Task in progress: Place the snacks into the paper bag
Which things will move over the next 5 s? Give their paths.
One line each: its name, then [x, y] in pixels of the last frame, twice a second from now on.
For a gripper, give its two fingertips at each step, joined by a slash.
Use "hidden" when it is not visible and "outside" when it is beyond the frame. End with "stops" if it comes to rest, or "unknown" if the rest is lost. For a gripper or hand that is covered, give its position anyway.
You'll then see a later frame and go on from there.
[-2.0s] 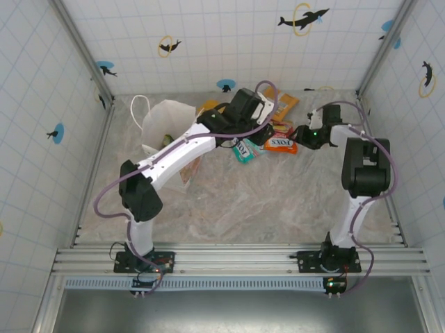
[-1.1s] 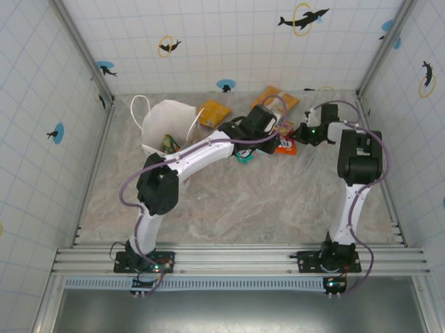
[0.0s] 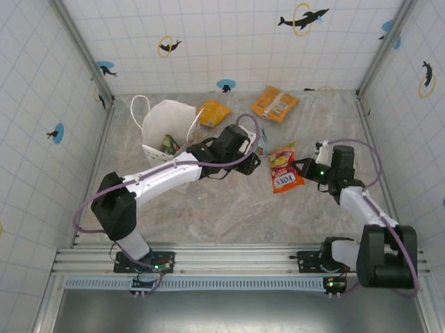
orange Fox's candy bag: [284, 168] [282, 176] [280, 185] [277, 194] [277, 184] [274, 162] [266, 142] [257, 146] [248, 150] [248, 151] [242, 142]
robot's left gripper: [251, 160]/[260, 163] [249, 176]/[257, 179] [254, 182]/[262, 185] [255, 183]/[262, 186] [254, 182]/[262, 185] [249, 174]/[260, 179] [247, 164]/[259, 171] [237, 150]/[250, 161] [242, 149]/[250, 162] [244, 155]/[248, 163] [239, 149]/[243, 153]
robot's right gripper: [291, 163]/[291, 163] [288, 189]/[295, 192] [287, 193]/[296, 197] [286, 193]/[289, 195] [286, 180]/[286, 180] [284, 163]/[284, 163] [280, 146]/[280, 146] [276, 144]/[276, 144] [267, 151]/[267, 151] [266, 149]/[266, 149] [268, 146]/[270, 141]

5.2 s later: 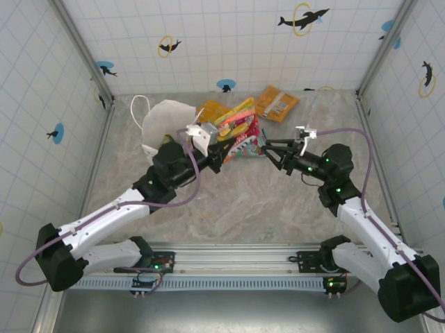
orange Fox's candy bag: [236, 132] [210, 78] [184, 108] [166, 131] [168, 137] [170, 141] stops
robot's left gripper: [231, 135]/[235, 139] [203, 86]/[209, 89] [163, 101]/[170, 102] [163, 124]/[169, 126] [163, 130]/[169, 132] [159, 125]/[173, 129] [170, 115]/[184, 120] [193, 103]/[207, 109] [235, 105]/[248, 113] [257, 124]/[268, 133] [249, 130]/[262, 136]
robot's right gripper: [262, 147]/[266, 142] [244, 161]/[250, 156] [243, 164]/[250, 159] [242, 167]/[249, 163] [244, 168]/[251, 164] [245, 169]/[253, 165] [246, 170]/[254, 166] [253, 160]/[262, 158] [271, 146]/[281, 146] [281, 143]/[289, 145] [271, 148]/[278, 151]

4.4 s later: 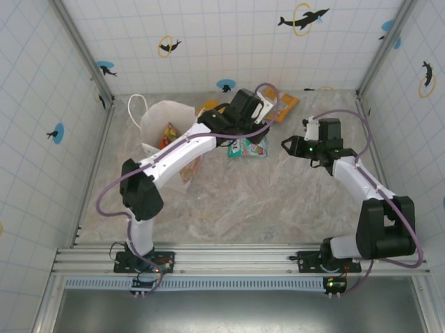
teal Fox's candy bag: [248, 143] [248, 143] [248, 143] [242, 142] [251, 144] [273, 151] [264, 168] [255, 185] [250, 196] [248, 194] [244, 187]
robot's left gripper: [256, 123]/[268, 131] [250, 129]/[263, 136] [243, 128]/[256, 134] [244, 129]/[257, 135] [244, 126]/[257, 132] [248, 130]/[260, 136] [243, 146]/[253, 156] [237, 169]/[245, 184] [237, 178]/[242, 197] [238, 190]/[240, 202] [237, 189]/[238, 193]
robot's right gripper: [281, 143]/[290, 145] [272, 149]/[279, 152] [262, 146]/[269, 149] [257, 144]/[258, 145] [264, 144]/[264, 144] [277, 153]/[277, 153] [278, 172]/[278, 172] [266, 187]/[266, 187] [264, 193]/[264, 192] [261, 189]/[261, 189] [260, 188]/[261, 182]

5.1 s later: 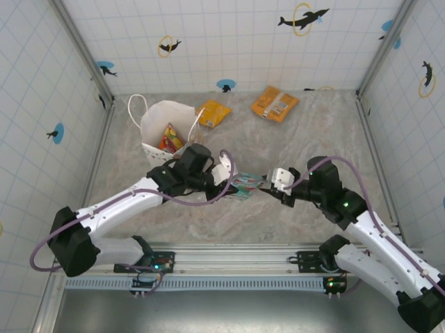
teal Fox's candy bag: [243, 186] [241, 142] [227, 110] [200, 78] [180, 84] [172, 113] [169, 137] [169, 141] [177, 143] stops
robot's left gripper: [235, 187]/[237, 191] [231, 149]/[234, 153] [218, 106]/[223, 109] [194, 89]/[199, 92] [161, 90]/[166, 92] [168, 115]/[173, 117] [166, 124]/[171, 126] [165, 134]/[170, 135] [163, 125]/[178, 129] [172, 104]/[190, 108] [185, 92]/[203, 97]
robot's right gripper: [260, 189]/[263, 178] [262, 173]/[275, 160] [252, 174]/[265, 165] [252, 174]/[265, 165] [249, 177]/[261, 168] [247, 179]/[260, 170] [245, 180]/[258, 171] [243, 179]/[255, 170] [244, 180]/[256, 171] [246, 159]/[260, 154] [264, 129]/[277, 133]

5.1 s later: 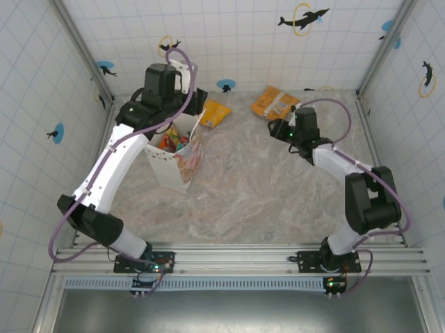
orange pouch with silver stripe: [275, 104] [275, 104] [275, 104] [275, 104] [274, 106] [270, 105] [259, 99] [252, 101] [238, 79] [218, 75] [189, 99]
robot's left gripper: [188, 90]/[206, 95] [217, 76]/[234, 82] [249, 94]/[265, 102] [250, 97]/[266, 105] [248, 94]/[264, 102] [206, 78]/[226, 85] [134, 100]/[157, 100] [120, 124]/[142, 121] [133, 128]/[146, 125] [145, 126]/[145, 126] [147, 128]/[147, 128]
robot's right gripper: [268, 124]/[281, 129] [274, 110]/[284, 116] [284, 105]/[292, 113] [282, 104]/[287, 111] [282, 107]/[283, 108] [286, 95]/[286, 95] [268, 96]/[268, 96] [259, 99]/[259, 99] [248, 80]/[248, 80] [229, 72]/[229, 72] [190, 100]/[190, 100]

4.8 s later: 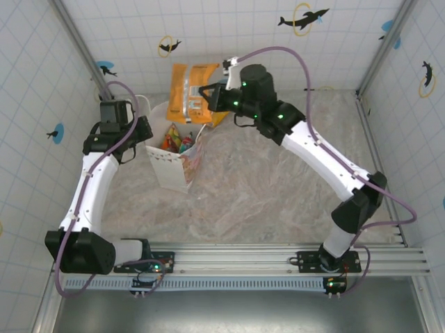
orange pouch with silver stripe: [191, 93] [185, 107] [179, 121] [173, 135] [174, 138] stops
robot's left gripper: [146, 127]/[146, 127] [148, 131]/[148, 131] [149, 130]/[150, 130] [151, 131]/[151, 131] [151, 131]/[151, 131] [151, 131]/[151, 131] [151, 131]/[151, 131] [143, 127]/[152, 123] [137, 104]/[146, 102] [166, 116]/[173, 116] [168, 128]/[174, 127]
robot's right gripper: [201, 90]/[201, 90] [187, 108]/[187, 108] [181, 126]/[181, 126] [170, 127]/[171, 127] [177, 121]/[187, 120] [179, 119]/[188, 117] [187, 128]/[189, 128] [178, 132]/[188, 130] [180, 109]/[194, 106] [207, 123]/[220, 122] [206, 118]/[219, 118]

